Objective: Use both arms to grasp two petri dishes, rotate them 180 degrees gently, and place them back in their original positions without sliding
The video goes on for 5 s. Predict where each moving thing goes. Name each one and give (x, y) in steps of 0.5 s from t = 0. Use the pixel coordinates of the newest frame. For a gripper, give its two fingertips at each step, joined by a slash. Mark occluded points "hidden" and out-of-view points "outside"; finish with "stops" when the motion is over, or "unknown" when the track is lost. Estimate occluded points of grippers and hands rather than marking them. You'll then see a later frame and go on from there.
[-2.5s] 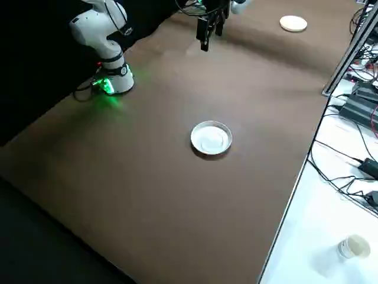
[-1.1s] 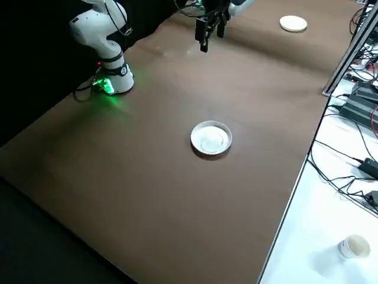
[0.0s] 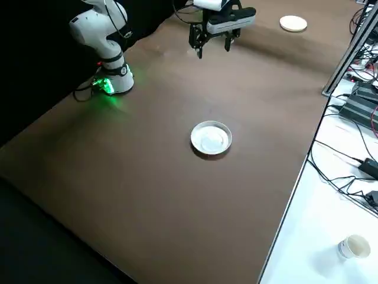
robot's left gripper: outside outside outside (291, 3)/(304, 5) (288, 12)/(299, 14) (286, 18)/(295, 20) (286, 19)/(294, 20) (286, 19)/(293, 21) (284, 21)/(292, 22) stops
robot's right gripper: (200, 57)/(225, 51) (205, 65)/(231, 64) (204, 90)/(229, 95) (207, 105)/(228, 114) (207, 115)/(226, 124) (214, 125)/(226, 131) (215, 135)/(225, 140) (217, 140)/(225, 144) stops

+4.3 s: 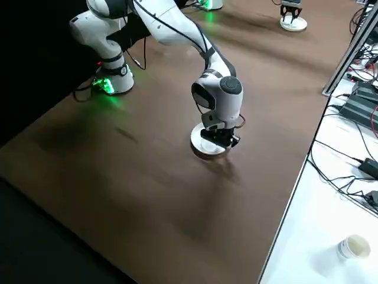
clear petri dish: (211, 140) (210, 140) (209, 140) (209, 140) (209, 140) (209, 139) (209, 138) (211, 135) (213, 131) (215, 127) (215, 129)
clear petri dish: (292, 23) (292, 23) (292, 23) (293, 23) (293, 22) (295, 19) (298, 15) (298, 14) (296, 15) (294, 16) (293, 18)
robot's left gripper: (284, 20)/(292, 22) (283, 20)/(291, 21) (283, 21)/(289, 22) (284, 22)/(287, 22) (286, 22)/(287, 22) (290, 17)/(291, 17) (296, 12)/(296, 12) (295, 13)/(295, 13) (296, 14)/(296, 14) (300, 18)/(300, 18) (299, 22)/(299, 22)
robot's right gripper: (217, 143)/(226, 147) (217, 141)/(225, 145) (215, 140)/(224, 144) (214, 137)/(223, 141) (214, 136)/(223, 141) (214, 139)/(222, 144) (213, 140)/(221, 144) (217, 142)/(218, 142) (222, 138)/(223, 138) (226, 127)/(227, 127) (227, 125)/(227, 125)

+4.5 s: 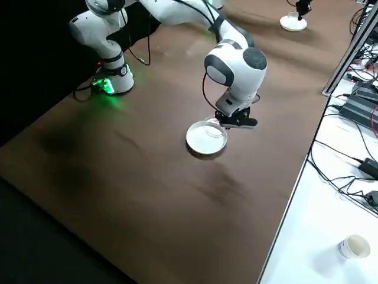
clear petri dish: (215, 127) (215, 129) (215, 131) (216, 132) (217, 129) (218, 125) (221, 123) (219, 125) (215, 129) (211, 134) (209, 136)
robot's left gripper: (300, 18)/(300, 18) (299, 22)/(299, 22) (298, 25)/(297, 25) (299, 25)/(297, 24) (304, 25)/(294, 22) (307, 23)/(296, 18) (304, 17)/(299, 10) (305, 6)/outside (305, 0)/outside outside outside
robot's right gripper: (226, 127)/(227, 127) (227, 125)/(227, 125) (226, 127)/(227, 126) (224, 125)/(225, 125) (222, 119)/(222, 119) (218, 116)/(218, 116) (214, 114)/(213, 114) (215, 115)/(215, 115) (206, 125)/(205, 125) (202, 127)/(202, 126) (201, 128)/(201, 128)

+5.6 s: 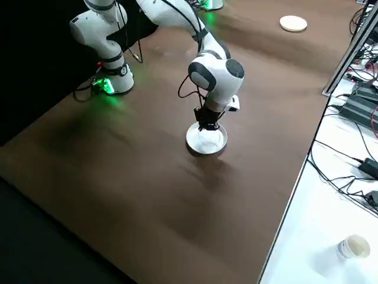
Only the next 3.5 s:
robot's right gripper: (201, 129)/(200, 129) (205, 133)/(196, 125) (216, 127)/(201, 113) (229, 107)/(219, 88) (233, 99)/(234, 80) (232, 64)/(243, 48) (220, 29)/(233, 15) (209, 34)/(224, 21)

